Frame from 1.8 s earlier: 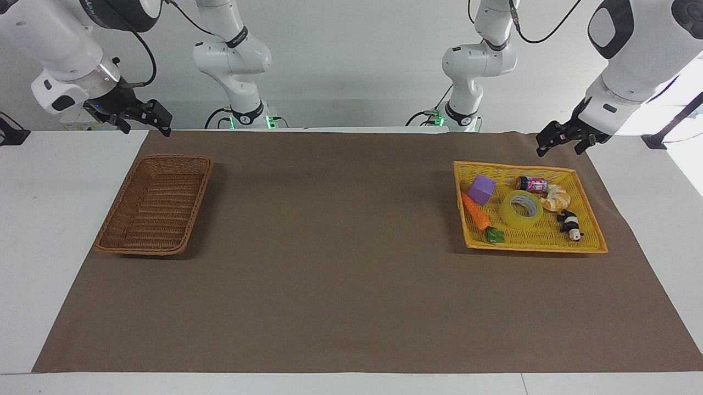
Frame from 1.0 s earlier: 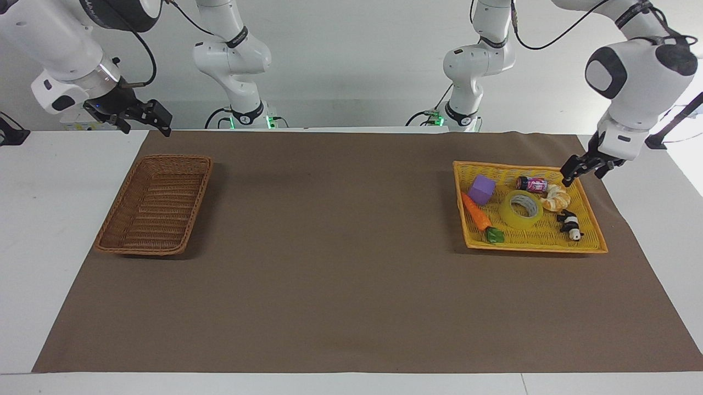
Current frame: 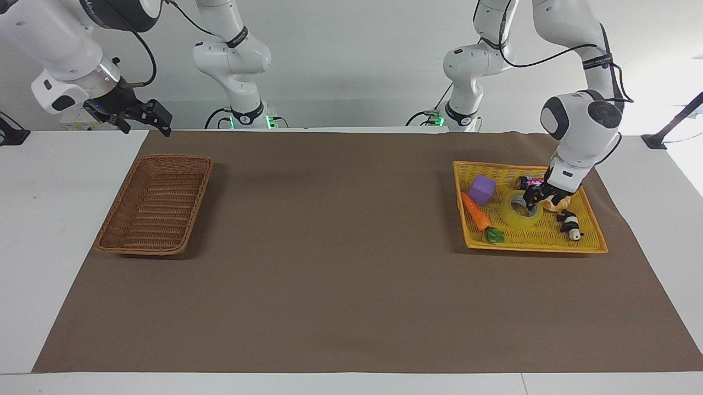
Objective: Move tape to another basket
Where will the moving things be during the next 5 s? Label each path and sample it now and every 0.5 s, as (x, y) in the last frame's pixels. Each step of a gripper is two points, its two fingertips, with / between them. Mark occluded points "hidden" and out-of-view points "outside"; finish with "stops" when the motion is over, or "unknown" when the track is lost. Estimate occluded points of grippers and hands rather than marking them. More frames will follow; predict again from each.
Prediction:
yellow tape roll: (521, 208) (521, 208) (521, 208) (526, 209) (479, 206) (401, 188) (405, 191) stops
robot's left gripper: (529, 209)/(554, 204) (523, 209)/(544, 205) (519, 212)/(534, 210) (531, 215)/(538, 215) (491, 215)/(498, 216) (406, 196)/(413, 198) (414, 201)/(421, 202) stops
robot's right gripper: (129, 130)/(167, 133) (129, 130)/(167, 133) (129, 130)/(167, 133) (129, 130)/(167, 133) (129, 130)/(167, 133) (129, 130)/(167, 133) (148, 136)/(184, 130) (237, 161)/(258, 139) (344, 192)/(364, 174) (375, 201)/(392, 186) (389, 195)/(406, 182)

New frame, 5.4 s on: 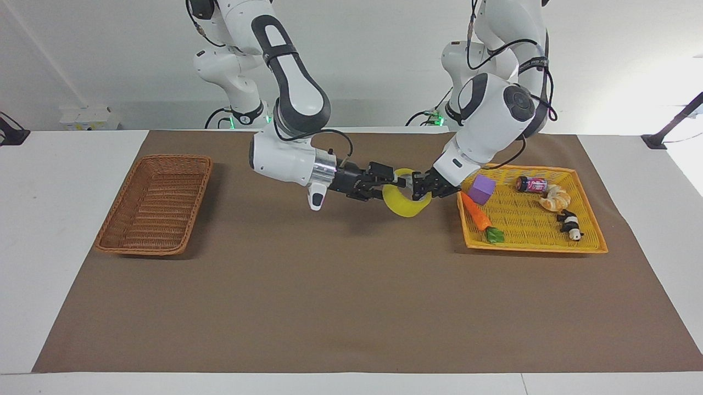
yellow tape roll: (406, 192) (406, 192) (404, 193) (372, 197) (257, 192) (170, 184) (163, 190) (168, 196) (164, 204) stops
robot's left gripper: (414, 201)/(421, 202) (413, 201)/(420, 202) (412, 199)/(429, 202) (551, 189)/(582, 187) (612, 182)/(645, 176) (605, 183)/(639, 178) (602, 184)/(636, 179) (592, 162)/(626, 158) (571, 156)/(607, 155) (561, 155)/(597, 154) (558, 150)/(593, 150)
robot's right gripper: (388, 196)/(404, 184) (392, 196)/(402, 187) (391, 196)/(401, 187) (366, 202)/(376, 193) (231, 195)/(237, 185) (147, 186)/(152, 177) (150, 193)/(156, 183) (155, 201)/(162, 190) (130, 206)/(151, 187) (130, 172)/(166, 159) (118, 142)/(158, 140)

